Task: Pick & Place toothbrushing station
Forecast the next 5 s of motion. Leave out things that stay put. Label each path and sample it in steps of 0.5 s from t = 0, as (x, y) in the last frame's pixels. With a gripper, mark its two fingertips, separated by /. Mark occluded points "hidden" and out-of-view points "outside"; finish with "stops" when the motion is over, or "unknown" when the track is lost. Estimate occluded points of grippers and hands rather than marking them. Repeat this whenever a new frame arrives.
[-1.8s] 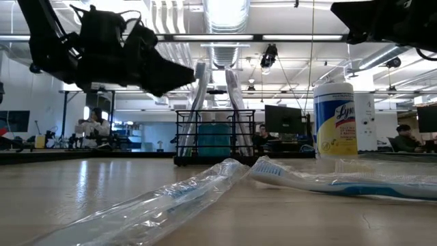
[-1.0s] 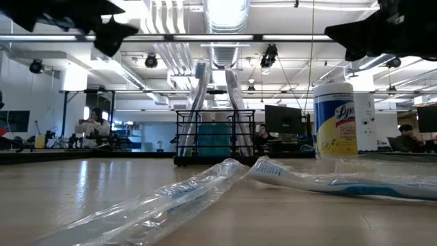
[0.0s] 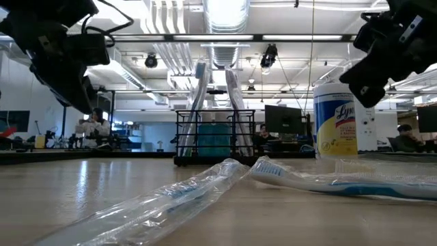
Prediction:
wrapped blue and white toothbrush: (157, 207) (157, 207) (157, 207) (157, 207) (150, 208) (113, 207) (71, 178) (68, 147) (152, 27) (173, 26) (187, 58)
robot's left gripper: (88, 110)/(88, 110) (79, 126)/(79, 126) (115, 124)/(114, 121) (208, 122)/(226, 97) (201, 160)/(238, 161) (140, 200)/(150, 225) (64, 219)/(60, 222) (110, 136)/(110, 136) outside (173, 2)/(173, 2) (189, 40)/(189, 40)
robot's right gripper: (340, 77)/(340, 78) (335, 77)/(335, 77) (329, 79)/(329, 79) (329, 81)/(329, 81) (331, 81)/(331, 81) (326, 68)/(326, 68) (320, 63)/(320, 63) (318, 72)/(318, 72) (319, 72)/(319, 72) (318, 69)/(318, 69) (318, 60)/(318, 60)

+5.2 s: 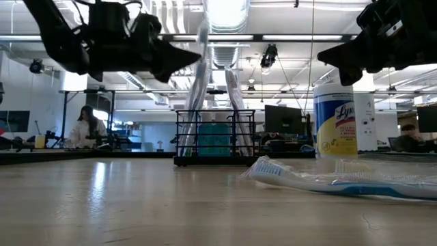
wrapped blue and white toothbrush: (199, 74) (199, 105) stops
robot's left gripper: (200, 55)/(200, 55) (208, 89)/(208, 89) (209, 83)/(209, 80) (200, 46)/(196, 35) (163, 7)/outside (118, 20)/(118, 19) (93, 92)/(93, 91) (117, 72)/(117, 72) (125, 62)/(125, 62) (117, 56)/(116, 55) (109, 53)/(106, 51)
robot's right gripper: (318, 56)/(318, 56) (331, 20)/(331, 20) (328, 21)/(327, 22) (325, 24)/(325, 24) (328, 48)/(328, 48) (322, 55)/(322, 55) (337, 71)/(337, 71) (317, 45)/(317, 45) (337, 14)/(336, 14) (427, 57)/(425, 60) (417, 142)/(403, 139)

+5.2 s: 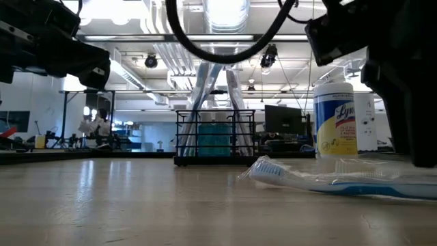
wrapped toothbrush with beige bristles: (397, 174) (399, 174) (355, 117) (311, 60) (272, 17) (253, 35) (239, 77) (238, 101) (241, 111) stops
robot's left gripper: (108, 53)/(104, 51) (104, 51)/(100, 48) (105, 50)/(101, 48) (106, 43)/(102, 40) (109, 30)/(105, 28) (110, 27)/(106, 24) (110, 27)/(106, 25) (110, 28)/(106, 25) (110, 28)/(106, 25) (110, 28)/(106, 26) (110, 24)/(106, 22)
robot's right gripper: (421, 163)/(404, 155) (432, 197)/(410, 184) (411, 202)/(406, 199) (299, 65)/(299, 65) outside (260, 21)/(260, 21) (236, 64)/(236, 64) (237, 82)/(237, 82) (238, 98)/(239, 99) (251, 63)/(254, 67) (311, 7)/(306, 14)

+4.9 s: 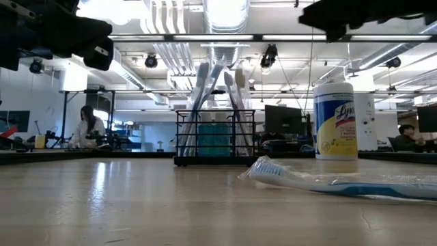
wrapped blue and white toothbrush: (347, 183) (347, 183) (347, 183) (347, 183) (347, 183) (347, 183) (347, 183) (350, 183) (355, 179) (350, 107) (365, 37)
robot's left gripper: (110, 26)/(106, 24) (111, 20)/(107, 18) (111, 20)/(107, 17) (111, 16)/(107, 13) (112, 10)/(108, 6) (112, 17)/(108, 14) (110, 26)/(106, 23) stops
robot's right gripper: (300, 13)/(296, 20) (336, 3)/(336, 3) (351, 29)/(350, 29) (345, 51)/(345, 51) (333, 58)/(333, 58) (314, 73)/(313, 75) (299, 115)/(302, 130) (329, 184)/(328, 182) (341, 199)/(336, 196) (310, 114)/(310, 114) outside

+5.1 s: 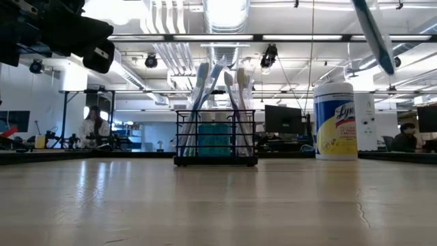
wrapped blue and white toothbrush: (369, 24) (382, 37) (394, 46) (382, 50) (351, 39) (302, 26) (255, 51) (242, 91) (241, 109) (239, 111) (238, 111)
robot's right gripper: outside outside (400, 6)/(400, 7) (400, 17)/(400, 17) (358, 13)/(358, 13) outside (247, 30)/(247, 30) (240, 63)/(241, 63) (238, 97)/(238, 97) stops

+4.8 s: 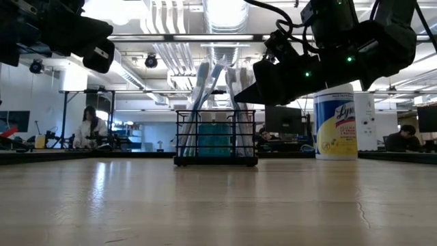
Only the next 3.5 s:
robot's left gripper: (110, 27)/(107, 24) (110, 27)/(107, 25) (109, 26)/(106, 23) (106, 28)/(106, 28) (95, 22)/(95, 22) (103, 32)/(103, 32) (101, 34)/(100, 34) (104, 62)/(104, 62)
robot's right gripper: (236, 98)/(236, 98) (235, 97)/(236, 97) (233, 90)/(238, 91) (271, 31)/(269, 35) (325, 30)/(325, 30) (340, 47)/(340, 47) (348, 33)/(348, 33) (342, 52)/(342, 52)

